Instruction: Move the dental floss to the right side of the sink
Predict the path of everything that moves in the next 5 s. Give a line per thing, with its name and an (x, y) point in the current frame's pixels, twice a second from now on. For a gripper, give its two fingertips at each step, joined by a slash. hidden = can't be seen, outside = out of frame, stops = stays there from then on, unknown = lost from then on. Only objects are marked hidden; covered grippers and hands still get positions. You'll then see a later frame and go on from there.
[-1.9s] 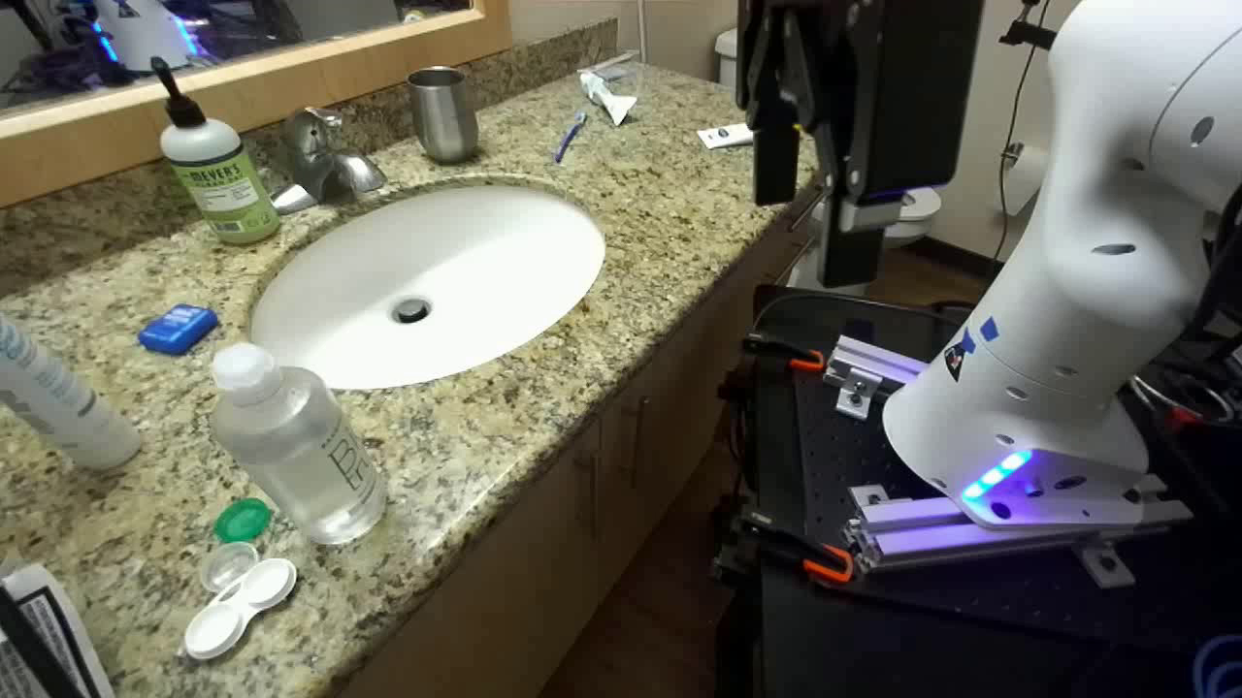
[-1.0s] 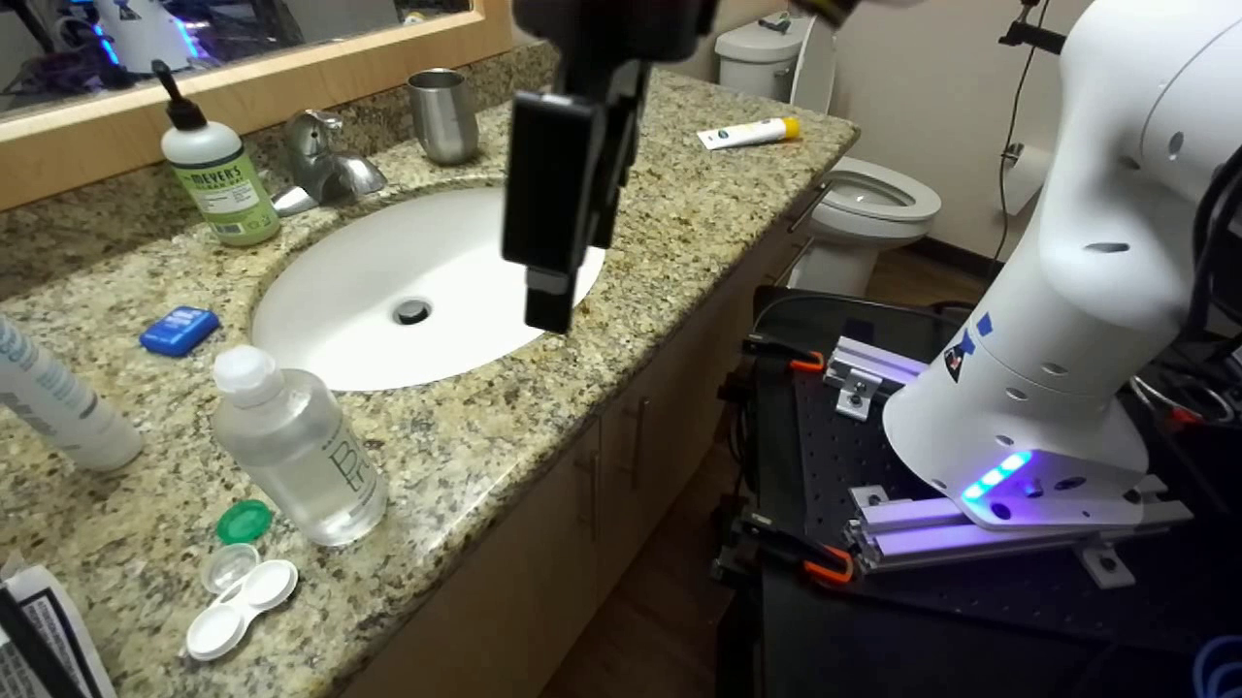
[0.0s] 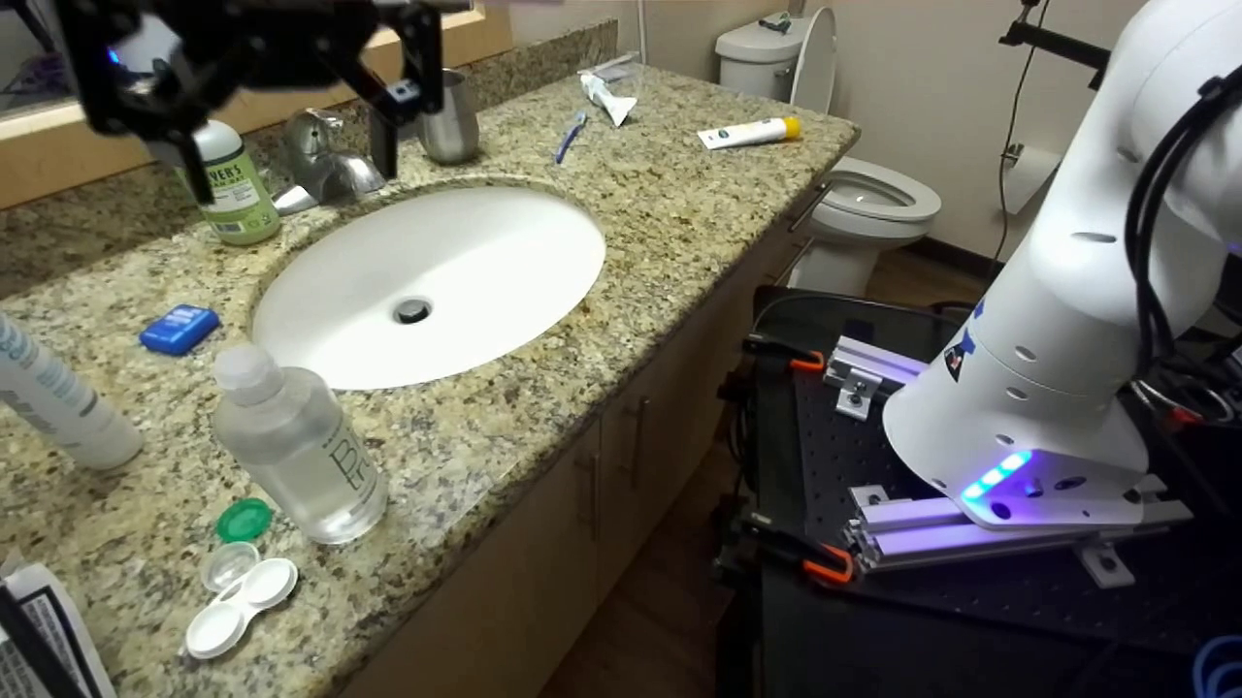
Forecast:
gripper: (376, 169)/(214, 192) (328, 164)/(155, 166) (322, 201)/(180, 199) (216, 277)/(77, 257) (195, 235)/(71, 201) (136, 282)/(37, 254) (236, 193)/(164, 172) (259, 180)/(192, 164) (254, 280)/(178, 265) (229, 318)/(156, 299) (177, 258)/(120, 224)

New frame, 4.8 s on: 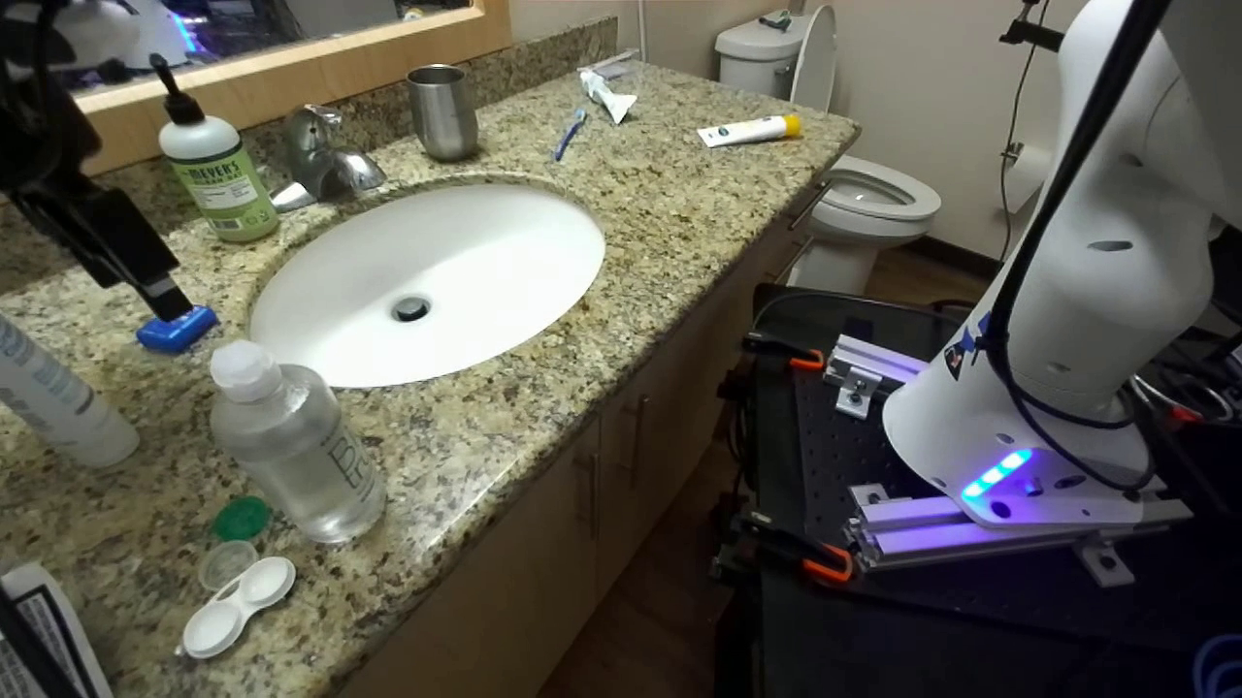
gripper: (188, 319)/(126, 290) (187, 225)/(133, 192) (202, 276)/(152, 244) (199, 288)/(148, 256) (201, 301)/(149, 269) (224, 295)/(180, 262) (232, 300)/(190, 268) (236, 325)/(200, 292) (174, 332)/(138, 297) (177, 339)/(145, 302) (151, 307)/(128, 268)

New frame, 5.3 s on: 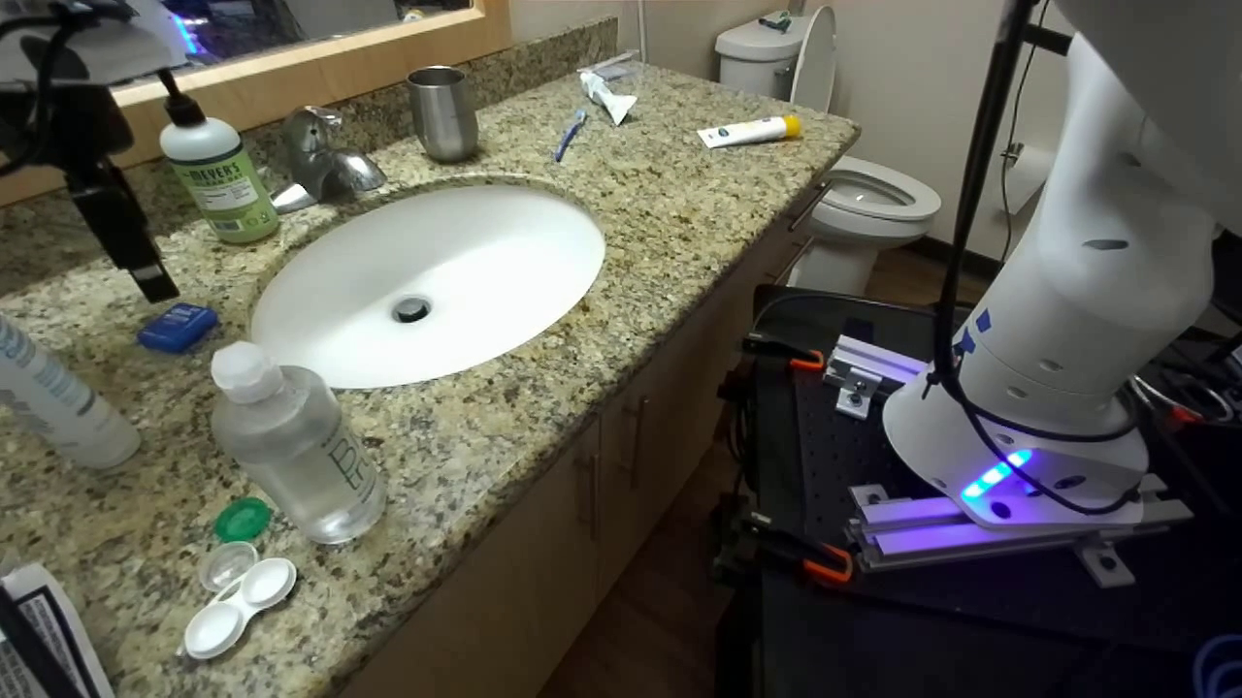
blue dental floss container: (178, 330) (178, 330) (178, 330) (178, 330) (174, 325) (169, 321) (163, 318) (139, 271) hidden hidden hidden
gripper: (173, 298)/(151, 258) (204, 320)/(185, 280) (204, 338)/(182, 298) (208, 342)/(189, 308) (206, 328)/(197, 309) (207, 323)/(192, 296) (203, 321)/(192, 302) (181, 292)/(169, 272) (197, 88)/(189, 74) outside outside

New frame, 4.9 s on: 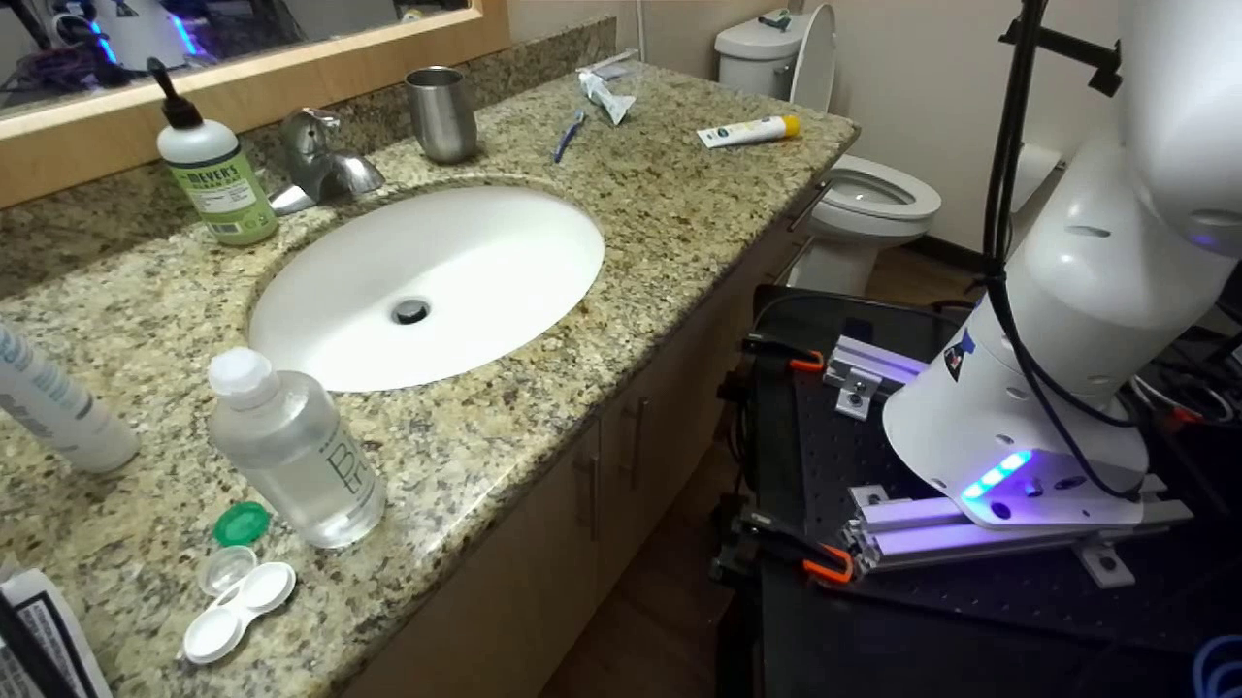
blue dental floss container: hidden hidden hidden hidden (609, 74) (636, 78) (649, 121) (614, 148) (621, 142) (631, 134) (631, 134)
gripper: outside outside outside outside (610, 72)/(607, 64) (654, 81)/(647, 74) (673, 123)/(660, 117) (630, 158)/(614, 147) (632, 141)/(620, 128) (678, 121)/(658, 100) (691, 46)/(665, 25)

